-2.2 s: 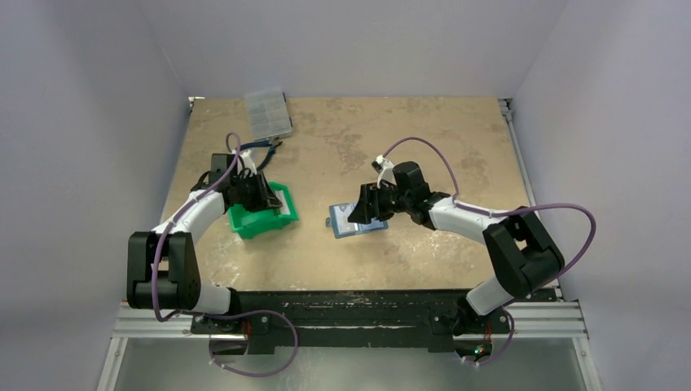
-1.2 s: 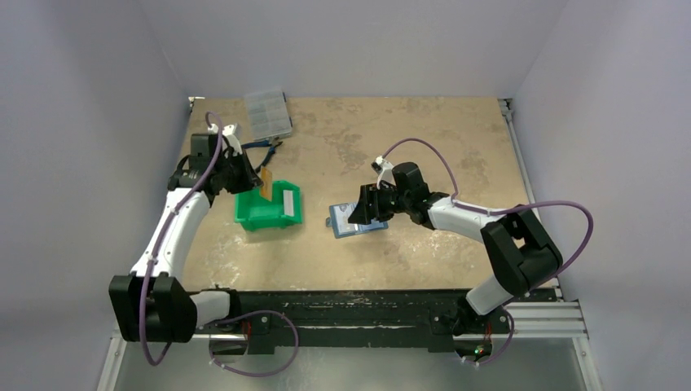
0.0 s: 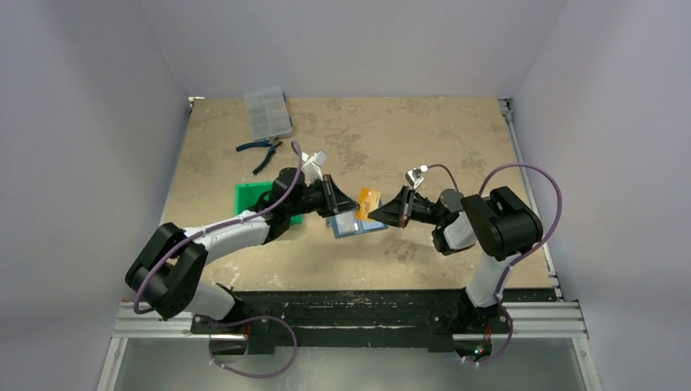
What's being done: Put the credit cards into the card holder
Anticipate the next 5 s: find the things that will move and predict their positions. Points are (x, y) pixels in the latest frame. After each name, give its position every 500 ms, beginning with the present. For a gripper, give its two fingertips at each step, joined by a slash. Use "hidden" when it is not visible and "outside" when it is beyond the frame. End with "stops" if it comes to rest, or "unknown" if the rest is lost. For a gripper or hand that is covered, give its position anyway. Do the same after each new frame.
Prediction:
orange credit card: (369, 204) (370, 208) (361, 214) (351, 221) (351, 224) (353, 222) (354, 219) (355, 216) (356, 214) stops
robot's left gripper: (358, 205)/(359, 205) (365, 210)/(366, 210) (354, 208)/(355, 208) (345, 219)/(346, 219) (347, 222)/(347, 222) (349, 222)/(350, 222) (351, 220)/(351, 219) (351, 216)/(352, 216) stops
robot's right gripper: (370, 213)/(370, 213) (372, 217)/(372, 217) (370, 209)/(374, 211) (376, 218)/(377, 219) (377, 218)/(377, 218) (377, 218)/(377, 218) (377, 217)/(377, 218) (377, 217)/(377, 218) (376, 217)/(377, 217) (381, 213)/(385, 214) (384, 212)/(387, 213)

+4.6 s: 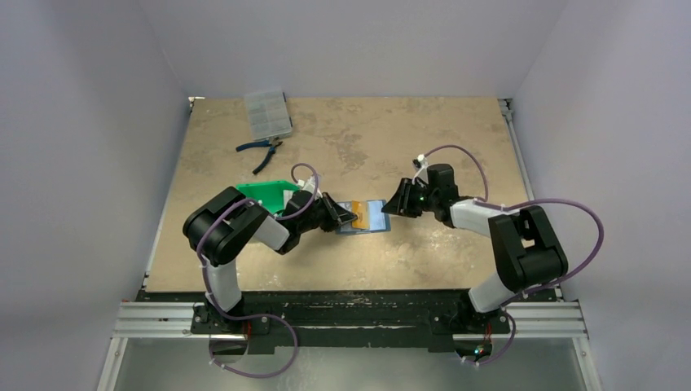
robot's left gripper: (356, 217)/(356, 216) (358, 218)/(359, 218) (367, 218)/(368, 218) (364, 222)/(372, 219) (363, 223)/(373, 222) (345, 221)/(369, 221) (362, 221)/(366, 221) (355, 224)/(358, 224) (356, 224)/(358, 224) (356, 224)/(357, 224) (337, 213)/(347, 213)
robot's right gripper: (383, 209)/(388, 210) (384, 213)/(386, 213) (384, 213)/(385, 213) (383, 214)/(384, 214) (382, 216)/(383, 216) (381, 217)/(384, 218) (373, 218)/(376, 218) (371, 218)/(375, 219) (368, 221)/(373, 223) (363, 224)/(368, 225) (350, 219)/(357, 218)

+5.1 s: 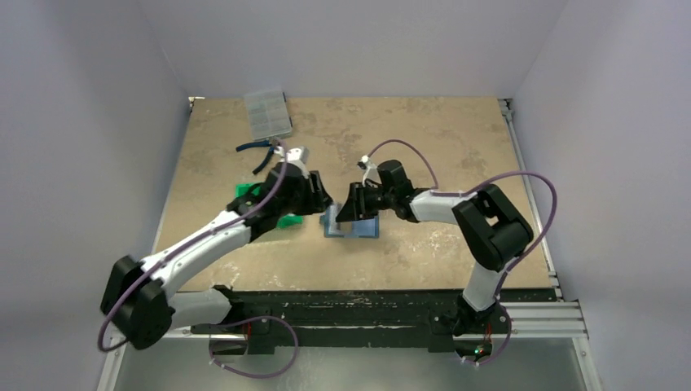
blue card holder: (351, 221) (353, 220) (358, 217) (358, 217) (358, 217) (358, 217) (358, 217) (364, 217) stops
black credit card: hidden hidden hidden hidden hidden (292, 202) (286, 198) (288, 170) (339, 188) (352, 187) (370, 190)
robot's left gripper: (317, 202)/(331, 201) (256, 199)/(281, 192) (269, 212)/(296, 203) (280, 206)/(305, 199) (286, 202)/(300, 198) (291, 200)/(295, 199) (284, 196)/(285, 195) (282, 168)/(283, 168) (333, 187)/(334, 187) (346, 188)/(347, 187) (346, 203)/(355, 198)
robot's right gripper: (337, 219)/(344, 219) (345, 226)/(354, 225) (359, 218)/(367, 219) (359, 218)/(367, 219) (359, 218)/(367, 219) (359, 218)/(367, 219) (360, 218)/(368, 219) (363, 215)/(374, 215) (356, 199)/(363, 200) (360, 197)/(360, 198) (381, 193)/(381, 193)

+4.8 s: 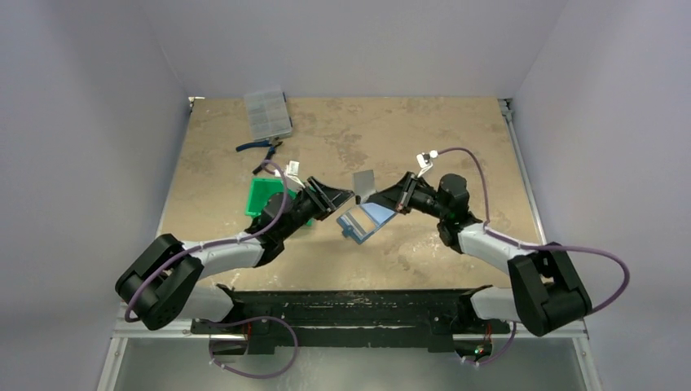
black credit card: (365, 186) (380, 199) (375, 206) (372, 208) (371, 208) (371, 208) (371, 209) (371, 210) (368, 213) (365, 214) (362, 214)
robot's left gripper: (347, 196)/(352, 192) (361, 230)/(363, 229) (355, 232)/(356, 232) (352, 229)/(353, 229) stops
robot's right gripper: (370, 197)/(370, 197) (385, 206)/(385, 206) (380, 215)/(380, 215) (379, 215)/(379, 215) (379, 215)/(379, 215) (381, 213)/(381, 213) (378, 217)/(378, 217) (378, 218)/(378, 218) (374, 222)/(374, 222) (368, 222)/(373, 222) (374, 221)/(384, 221)

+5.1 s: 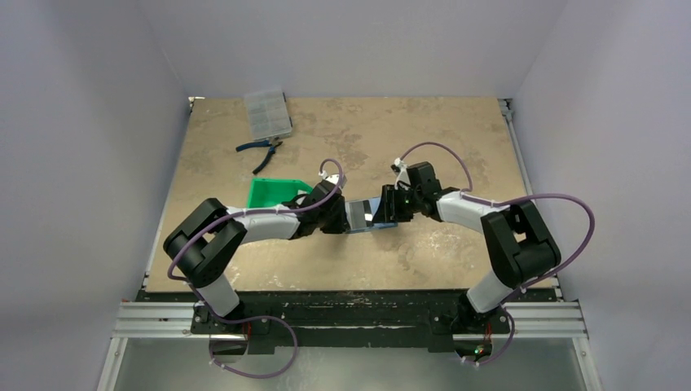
black credit card: hidden hidden hidden hidden hidden hidden hidden (301, 201) (295, 200) (281, 176) (276, 179)
robot's left gripper: (347, 227)/(348, 227) (347, 227)/(348, 227) (340, 228)/(346, 228) (299, 189)/(325, 187) (293, 203)/(320, 199) (300, 207)/(320, 203) (304, 204)/(311, 203) (301, 204)/(304, 204) (293, 200)/(294, 200) (278, 178)/(280, 178) (274, 181)/(275, 181)
robot's right gripper: (373, 220)/(383, 220) (358, 217)/(364, 217) (362, 211)/(371, 211) (371, 211)/(380, 211) (371, 213)/(379, 213) (370, 213)/(378, 213) (370, 214)/(379, 214) (370, 214)/(378, 214) (366, 215)/(376, 215) (333, 215)/(337, 215) (321, 211)/(325, 211)

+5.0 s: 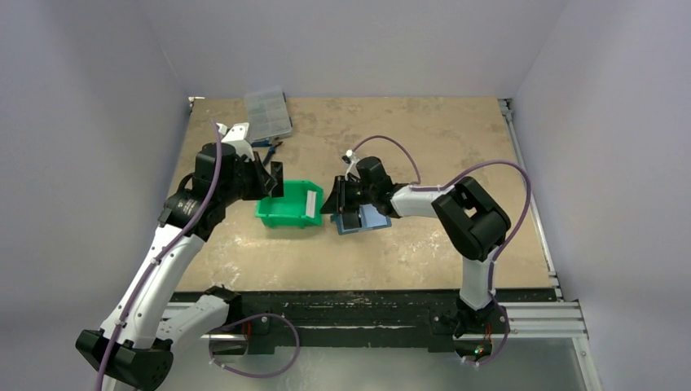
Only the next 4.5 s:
green plastic bin: (289, 204) (280, 199) (274, 193) stops
black credit card: (276, 179) (276, 184) (295, 194) (352, 223) (357, 223) (360, 224) (358, 224) (355, 225) (357, 224) (359, 219)
robot's left gripper: (274, 181)/(275, 181) (272, 185)/(273, 185) (289, 194)/(290, 194) (351, 223)/(352, 223) (360, 223)/(361, 223) (356, 222)/(357, 222) (355, 223)/(356, 223) (352, 225)/(353, 224) (353, 223)/(353, 223) (356, 218)/(356, 217)
robot's right gripper: (321, 211)/(324, 211) (299, 213)/(302, 213) (305, 212)/(311, 211) (371, 214)/(377, 215) stops

